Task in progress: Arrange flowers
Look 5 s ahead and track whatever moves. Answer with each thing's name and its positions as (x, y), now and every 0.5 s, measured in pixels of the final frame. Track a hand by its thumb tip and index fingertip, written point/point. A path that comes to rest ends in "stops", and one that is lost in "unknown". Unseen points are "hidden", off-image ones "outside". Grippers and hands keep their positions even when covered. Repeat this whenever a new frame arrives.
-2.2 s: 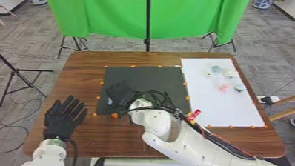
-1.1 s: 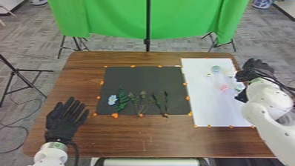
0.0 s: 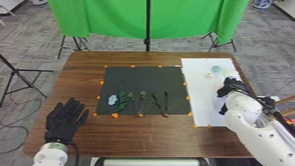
pink flower: hidden hidden (215, 85) hidden hidden (209, 89) (202, 88) (198, 82) (178, 71) (143, 71) (119, 76)
right hand: (218, 96)/(218, 91) (216, 95)/(216, 89) (214, 96)/(215, 88) (207, 93)/(208, 84) (203, 92)/(203, 82) (210, 100)/(210, 92) (204, 100)/(203, 92) (201, 98)/(201, 86) (180, 82)/(180, 73) (146, 78)/(144, 68) (123, 80)/(117, 69)

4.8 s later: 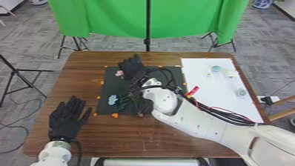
pink flower: (120, 73) (116, 79) (117, 86) (118, 87) stops
pale blue flower: (241, 93) (241, 93) (241, 93) (241, 93) (241, 93) (241, 93) (241, 93) hidden (240, 93) (236, 93) (232, 94)
left hand: (90, 108)/(84, 101) (91, 107)/(85, 100) (92, 106)/(85, 100) (92, 106)/(86, 100) (91, 107)/(86, 101) (91, 107)/(85, 101) (91, 108)/(85, 102) (87, 111)/(83, 105) (83, 111)/(79, 106) stops
right hand: (124, 78)/(120, 67) (120, 83)/(114, 73) (120, 89)/(114, 79) (121, 90)/(114, 78) (124, 84)/(119, 72) (128, 75)/(126, 63) (144, 72)/(140, 63) (215, 79)/(213, 72) (244, 93)/(244, 87) (238, 96)/(239, 90) (232, 99)/(234, 93)

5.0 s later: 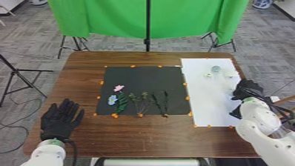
pale blue flower: (232, 94) (188, 80) (146, 82) (136, 94) (135, 94) (133, 96) (133, 96) (136, 93) stops
right hand: (232, 99)/(234, 93) (194, 90)/(191, 81) (150, 86)/(147, 79) (139, 95)/(135, 87) (138, 96)/(133, 86) (137, 97)/(132, 85) (136, 96)/(131, 84) (138, 94)/(133, 82) (153, 90)/(147, 81) (201, 74)/(201, 67) (207, 76)/(207, 70)

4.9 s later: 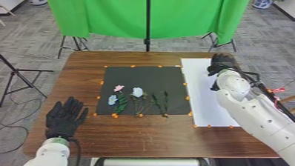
small white daisy: (208, 74) hidden hidden hidden (163, 74) (157, 82) (152, 91) (149, 96) (148, 98) stops
right hand: (208, 75)/(208, 69) (202, 79)/(203, 73) (194, 79)/(196, 74) (177, 77)/(176, 71) (163, 78)/(161, 71) (158, 86)/(156, 79) (153, 94)/(150, 87) (154, 95)/(150, 87) (161, 89)/(154, 82) (210, 73)/(206, 68) (225, 73)/(226, 69)

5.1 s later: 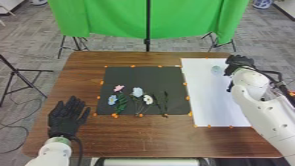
large cream flower: (231, 74) hidden hidden (194, 68) (178, 80) (162, 92) (160, 95) stops
round teal flower: (216, 70) (216, 70) (216, 70) hidden hidden (216, 70) (216, 70) (216, 70) hidden (214, 71) (210, 73)
right hand: (224, 75)/(226, 71) (225, 82)/(225, 79) (216, 76)/(216, 70) (197, 75)/(193, 68) (181, 85)/(176, 77) (164, 95)/(160, 86) (161, 98)/(155, 88) (174, 85)/(169, 75) (203, 69)/(199, 61) (214, 74)/(213, 70) (211, 79)/(209, 73)

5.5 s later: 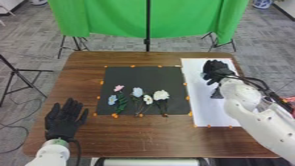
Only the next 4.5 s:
round teal flower: (205, 76) (187, 92) (177, 101) stops
left hand: (87, 110)/(81, 104) (85, 110)/(79, 105) (83, 110)/(77, 104) (82, 111)/(75, 105) (80, 109)/(75, 104) (77, 103)/(71, 97) (64, 92)/(56, 82) (47, 83)/(34, 71) (45, 87)/(34, 80) (44, 85)/(37, 77)
right hand: (208, 83)/(205, 77) (189, 98)/(186, 90) (180, 105)/(177, 96) (183, 105)/(179, 95) (181, 102)/(178, 90) (191, 74)/(194, 59) (203, 59)/(207, 47) (205, 57)/(210, 50) (206, 62)/(211, 54) (208, 60)/(213, 53)

